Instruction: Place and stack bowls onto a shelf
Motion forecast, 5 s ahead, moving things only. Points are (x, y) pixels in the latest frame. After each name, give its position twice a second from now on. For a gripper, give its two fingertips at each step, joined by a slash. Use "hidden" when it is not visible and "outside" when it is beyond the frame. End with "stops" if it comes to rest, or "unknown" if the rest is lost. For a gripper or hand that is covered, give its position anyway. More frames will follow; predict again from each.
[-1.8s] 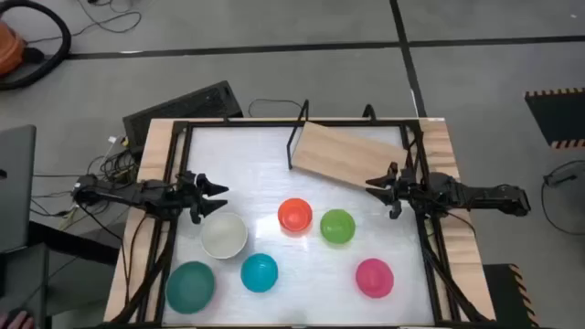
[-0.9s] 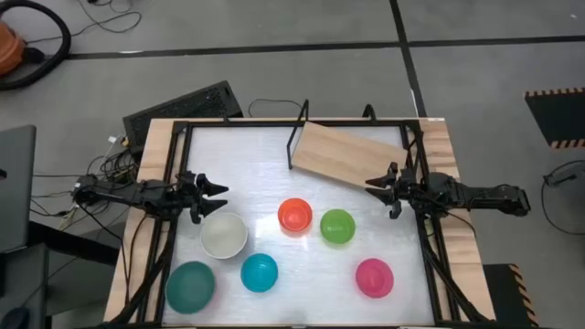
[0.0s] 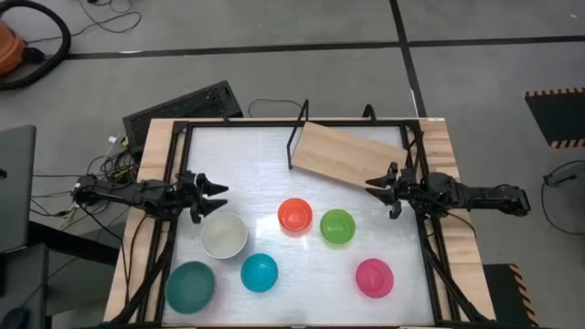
robot's left gripper: (229, 190)/(228, 202) (227, 184)/(226, 192) (222, 171)/(223, 175) (209, 161)/(197, 164) (223, 157)/(219, 168) (218, 144)/(221, 158) (216, 144)/(220, 158) (216, 144)/(220, 159) (213, 153)/(218, 167) (209, 180)/(215, 197) (213, 200)/(218, 215)
robot's right gripper: (365, 190)/(365, 182) (365, 189)/(365, 182) (366, 187)/(365, 184) (391, 168)/(386, 164) (388, 150)/(387, 142) (357, 197)/(361, 191) (346, 218)/(349, 212) (313, 190)/(315, 183) (287, 179)/(289, 173) (284, 185)/(286, 179) (286, 186)/(288, 179)

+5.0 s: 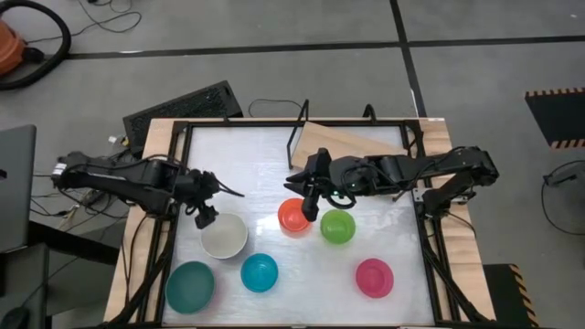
white bowl: (224, 236) (224, 236) (224, 235) (226, 233) (233, 220) (241, 196) (253, 174) (267, 150) (276, 139) (285, 143) (285, 147)
slate blue bowl: hidden hidden hidden hidden (231, 223) (226, 200) (216, 193) stops
robot's left gripper: (213, 200)/(218, 215) (212, 208)/(218, 221) (213, 212)/(217, 220) (217, 216)/(218, 217) (223, 212)/(223, 212) (229, 173)/(229, 173) (234, 157)/(234, 157) (243, 132)/(243, 132) (255, 127)/(255, 127) (264, 127)/(264, 127) (258, 125)/(267, 134)
robot's right gripper: (286, 186)/(288, 179) (287, 185)/(289, 179) (288, 184)/(290, 178) (288, 184)/(290, 178) (289, 185)/(292, 179) (289, 175)/(292, 169) (292, 160)/(296, 155) (294, 149)/(305, 135) (294, 141)/(307, 128) (305, 129)/(306, 128) (303, 128)/(304, 127)

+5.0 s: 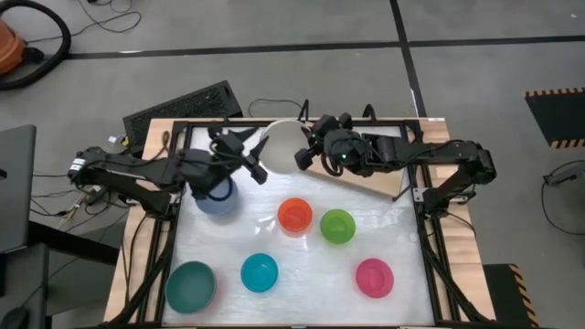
white bowl: (285, 147) (299, 122) (314, 123) (323, 129) (321, 138) stops
robot's left gripper: (258, 125)/(267, 134) (223, 107)/(238, 120) (220, 112)/(234, 124) stops
robot's right gripper: (303, 128)/(304, 127) (316, 110)/(317, 109) (340, 108)/(341, 107) (336, 127)/(337, 127) (329, 136)/(330, 136) (336, 129)/(337, 128) (332, 128)/(334, 128) (333, 127)/(334, 126) (333, 127)/(334, 127) (330, 134)/(332, 133) (329, 134)/(334, 132)

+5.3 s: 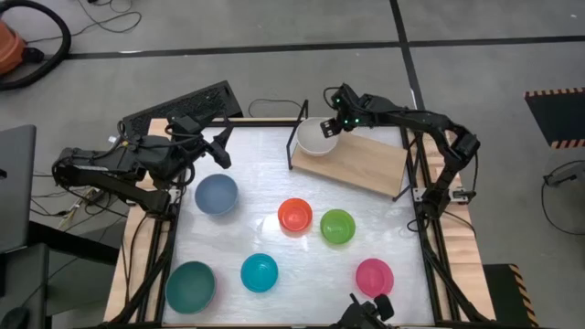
slate blue bowl: (217, 195) (217, 195) (217, 195) (217, 195) (217, 194) (222, 180) (235, 143) (255, 115) (272, 114) (289, 112) (302, 111)
robot's left gripper: (218, 111)/(233, 123) (224, 148)/(233, 161) (219, 172)/(225, 185) (215, 167)/(219, 179) (215, 176)/(218, 185) (212, 172)/(212, 172) (214, 123)/(214, 123) (232, 95)/(232, 95) (261, 96)/(261, 96) (270, 102)/(270, 102) (277, 105)/(287, 114)
robot's right gripper: (330, 128)/(339, 125) (342, 111)/(352, 108) (345, 111)/(354, 107) (343, 116)/(352, 111) (341, 119)/(350, 114) (338, 124)/(347, 119) (326, 119)/(334, 115) (308, 115)/(317, 107) (302, 118)/(312, 109) (309, 111)/(315, 107) (313, 110)/(315, 109)

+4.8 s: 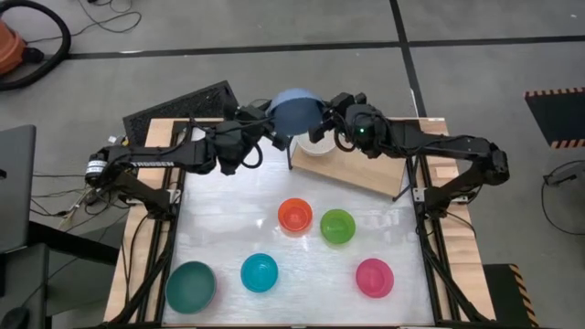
slate blue bowl: (296, 111) (310, 110) (319, 116) (319, 131) (319, 137) stops
robot's left gripper: (275, 104)/(278, 106) (269, 100)/(285, 116) (245, 99)/(262, 114) (245, 102)/(262, 117) (245, 102)/(262, 117) (245, 102)/(262, 117) (259, 140)/(267, 159) (223, 226)/(223, 245) (213, 246)/(211, 266) (208, 254)/(204, 274) (210, 259)/(205, 277)
robot's right gripper: (314, 108)/(315, 107) (318, 104)/(319, 103) (336, 113)/(337, 113) (328, 133)/(329, 133) (333, 131)/(334, 131) (332, 132)/(337, 131) (330, 116)/(339, 113) (341, 106)/(349, 103) (339, 109)/(347, 105) stops

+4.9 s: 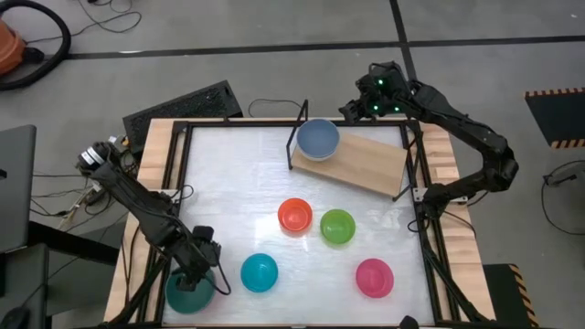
dark green bowl: (190, 287) (192, 286) (203, 283) (216, 263) (232, 232) (253, 182) (268, 141) (274, 129) (279, 121) (280, 122) (282, 124)
large light pink bowl: hidden hidden hidden hidden (227, 250) (234, 240) stops
robot's left gripper: (210, 258)/(204, 278) (211, 263)/(209, 268) (213, 261)/(213, 261) (214, 241)/(214, 241) (225, 211)/(225, 212) (236, 162)/(236, 163) (252, 121)/(252, 121) (255, 110)/(255, 110) (256, 109)/(257, 109) (257, 109)/(257, 110) (261, 111)/(261, 111)
robot's right gripper: (338, 111)/(346, 107) (338, 110)/(346, 107) (338, 111)/(346, 107) (339, 111)/(346, 108) (337, 117)/(345, 113) (324, 118)/(332, 112) (311, 116)/(320, 108) (306, 119)/(315, 110) (296, 130)/(305, 120) (297, 123)/(306, 114) (299, 117)/(307, 110)

